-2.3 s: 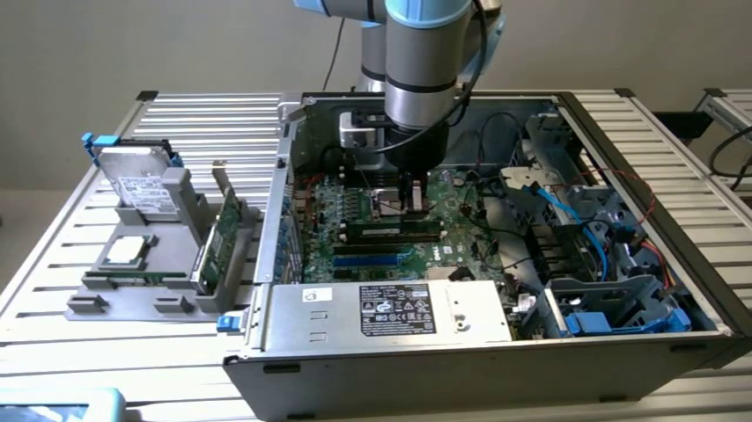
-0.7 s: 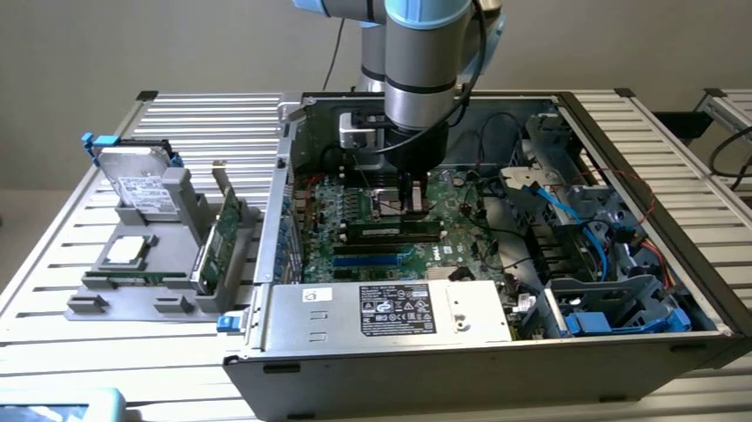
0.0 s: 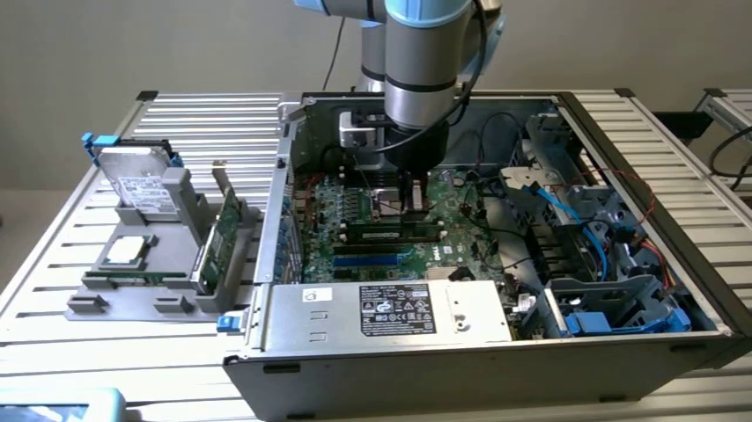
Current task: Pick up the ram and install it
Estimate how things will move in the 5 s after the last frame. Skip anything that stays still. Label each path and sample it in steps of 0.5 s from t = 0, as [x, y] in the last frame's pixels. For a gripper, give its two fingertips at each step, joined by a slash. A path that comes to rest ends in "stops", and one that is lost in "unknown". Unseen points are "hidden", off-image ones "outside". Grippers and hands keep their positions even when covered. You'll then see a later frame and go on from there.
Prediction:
gripper: [407, 223]/[408, 229] [410, 217]/[411, 222] [416, 215]/[417, 221] [417, 215]/[418, 221] [417, 215]/[418, 221] [417, 218]/[417, 218] [418, 218]/[418, 218] [424, 220]/[424, 220] stops

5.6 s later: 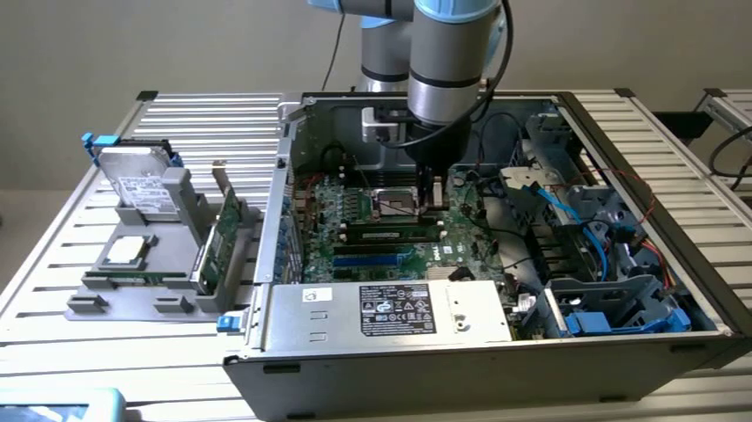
gripper: [425, 223]/[425, 223] [425, 224]/[425, 224] [424, 225]/[424, 226] [424, 226]/[424, 226] [424, 226]/[424, 226] [423, 221]/[423, 221] [410, 221]/[410, 221] [398, 223]/[398, 223] [381, 224]/[381, 224] [374, 223]/[374, 223] [369, 224]/[369, 224]

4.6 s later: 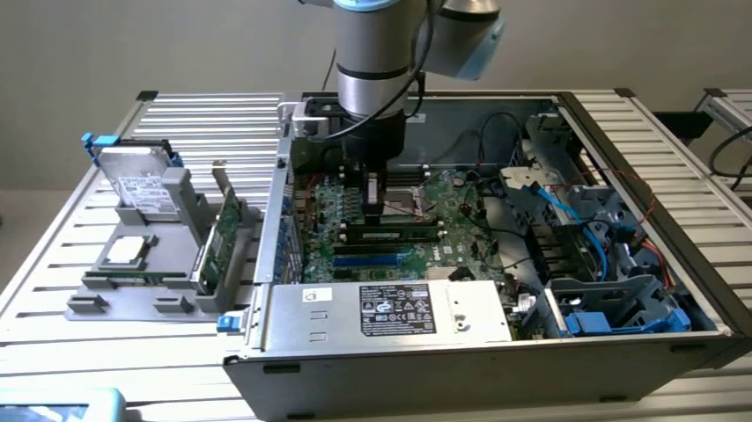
gripper: [373, 223]/[373, 223] [369, 224]/[369, 224] [368, 226]/[368, 226] [367, 226]/[367, 227] [366, 228]/[366, 228] [366, 229]/[366, 230] [368, 227]/[368, 227] [380, 222]/[380, 222] [393, 220]/[393, 220] stops

